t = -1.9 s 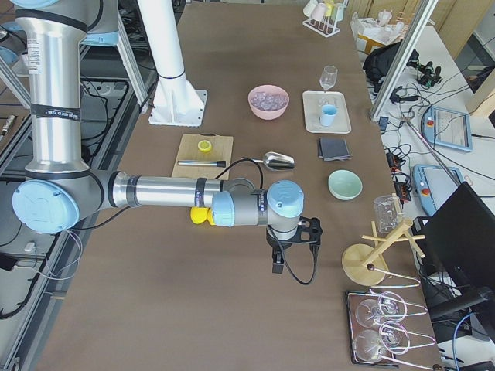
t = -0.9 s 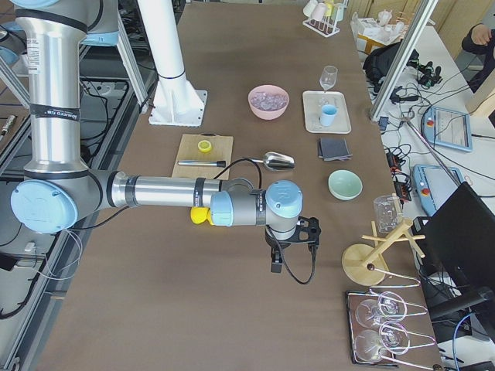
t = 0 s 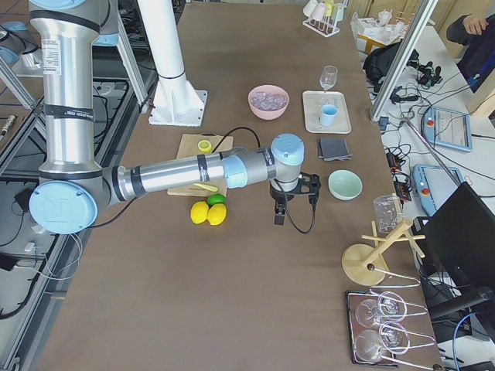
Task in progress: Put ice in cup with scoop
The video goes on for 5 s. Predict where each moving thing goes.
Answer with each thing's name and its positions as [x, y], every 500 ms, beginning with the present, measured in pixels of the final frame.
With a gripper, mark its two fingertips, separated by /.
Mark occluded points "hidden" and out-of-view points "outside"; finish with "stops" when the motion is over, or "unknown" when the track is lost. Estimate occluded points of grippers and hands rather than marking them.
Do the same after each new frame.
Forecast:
robot's left gripper: outside/[260, 3] outside/[262, 3] outside/[262, 3] outside/[267, 1] [272, 4]/[269, 7] [273, 17]/[267, 19] [280, 23]/[271, 26] [283, 39]/[271, 41] [282, 57]/[268, 59] [283, 66]/[268, 68] [285, 71]/[270, 73]
robot's right gripper: [281, 199]/[278, 222] [276, 167]/[273, 187] [276, 160]/[272, 180] [278, 148]/[274, 166] [261, 136]/[259, 152] [252, 139]/[251, 155] [251, 147]/[251, 162] [251, 152]/[251, 166] [248, 152]/[247, 164] [246, 155]/[246, 168] [246, 159]/[247, 167]

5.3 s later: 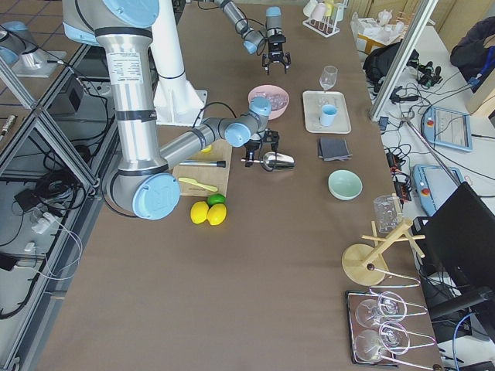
metal scoop: [274, 161] [275, 156] [276, 152] [278, 147] [284, 130] [273, 116] [260, 102] [252, 94] [249, 94] [253, 94] [256, 95]
robot's left gripper: [285, 75]/[269, 76] [278, 84]/[262, 84] [277, 87]/[261, 87] [276, 88]/[260, 88] [275, 88]/[259, 88] [271, 86]/[255, 85] [269, 87]/[253, 86] [269, 83]/[253, 83] stops
robot's right gripper: [247, 160]/[247, 166] [248, 161]/[248, 167] [248, 161]/[248, 165] [251, 148]/[251, 152] [257, 139]/[259, 143] [244, 119]/[247, 123] [231, 99]/[233, 103] [231, 94]/[234, 97] [233, 95]/[237, 98] [239, 94]/[244, 96] [244, 93]/[248, 95]

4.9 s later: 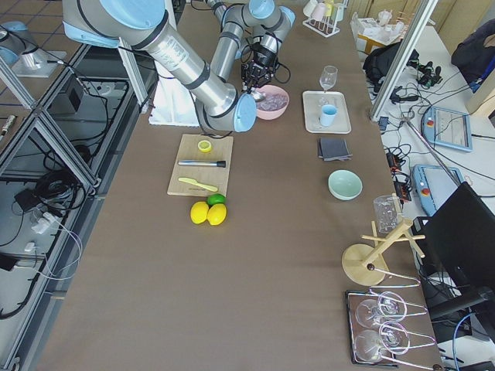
metal scoop: [255, 94] [258, 95] [261, 97] [263, 97] [261, 98] [260, 98] [260, 99] [262, 99] [263, 99] stops
robot's left gripper: [270, 83]/[254, 84] [271, 86]/[256, 87] [273, 86]/[257, 87] [273, 86]/[258, 87] [273, 86]/[257, 87] [276, 84]/[261, 86] [279, 83]/[263, 85] [278, 84]/[263, 86] stops
robot's right gripper: [243, 93]/[247, 95] [246, 94]/[250, 96] [250, 95]/[254, 97] [251, 95]/[255, 97] [249, 96]/[253, 98] [245, 96]/[249, 99] [246, 98]/[250, 100] [247, 101]/[251, 103] [248, 103]/[252, 105] [250, 104]/[254, 105] [251, 108]/[255, 109]

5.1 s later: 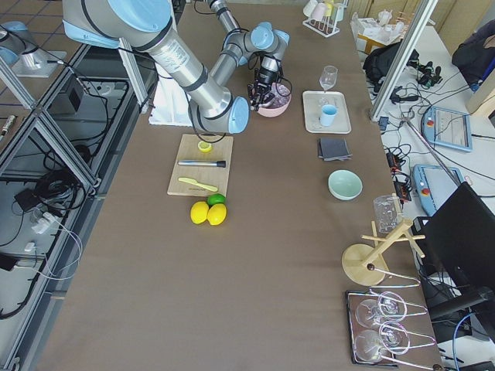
metal scoop: [266, 100] [265, 101] [264, 102] [262, 104] [260, 106] [257, 107] [260, 103] [265, 100] [269, 96] [274, 91] [285, 91]
robot's left gripper: [278, 88]/[262, 89] [278, 87]/[262, 88] [279, 85]/[264, 86] [279, 85]/[263, 86] [279, 85]/[263, 86] [280, 84]/[264, 86] [280, 84]/[264, 85] [281, 83]/[266, 85] [284, 82]/[268, 83] [285, 79]/[270, 81] [282, 69]/[267, 72]
robot's right gripper: [251, 109]/[255, 111] [252, 112]/[256, 114] [251, 111]/[255, 113] [251, 116]/[255, 117] [247, 119]/[251, 120] [242, 115]/[246, 117] [244, 115]/[249, 117] [248, 111]/[252, 113] [254, 104]/[259, 106] [262, 100]/[266, 102] [266, 102]/[270, 105]

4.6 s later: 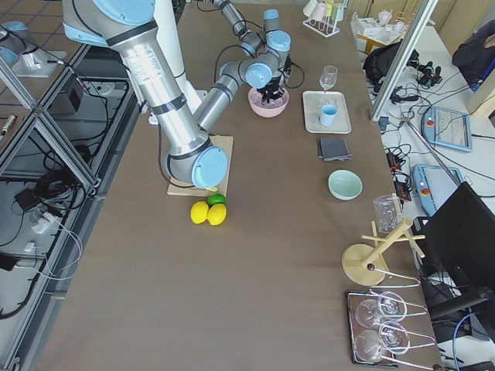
metal scoop: [275, 90] [287, 92] [296, 99] [302, 105] [302, 104] [302, 98] [303, 95] [306, 94] [308, 93] [310, 91] [312, 89]
robot's left gripper: [285, 78]/[270, 80] [282, 67]/[266, 70] [280, 49]/[266, 52] [276, 32]/[266, 35] [276, 20]/[268, 23] [276, 10]/[270, 15] outside/[275, 4] outside/[273, 1] stops
robot's right gripper: [263, 100]/[267, 102] [267, 103]/[270, 106] [272, 108]/[274, 111] [274, 111]/[274, 114] [275, 102]/[275, 106] [275, 93]/[275, 97] [277, 87]/[276, 91] [280, 87]/[279, 91] [283, 85]/[282, 89] [288, 80]/[288, 84] [288, 79]/[287, 83]

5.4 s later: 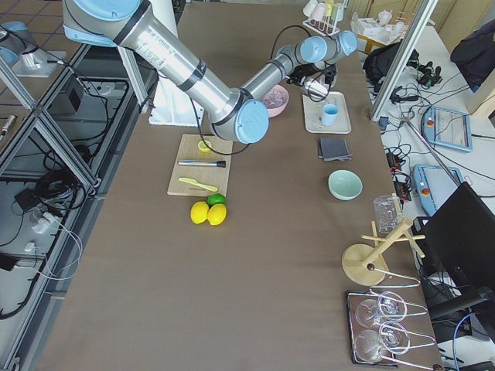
metal scoop: [313, 87] [303, 94] [293, 102] [283, 115] [274, 137] [278, 146] [281, 154] [282, 159] [279, 161] [277, 159] [275, 158]
robot's right gripper: [288, 78]/[287, 82] [288, 78]/[287, 82] [278, 84]/[277, 88] [253, 112]/[254, 116] [244, 140]/[244, 145] [244, 150]/[245, 155] [253, 155]/[253, 160] [254, 158]/[254, 162] [252, 157]/[251, 161] [250, 156]/[250, 160] [248, 153]/[248, 157]

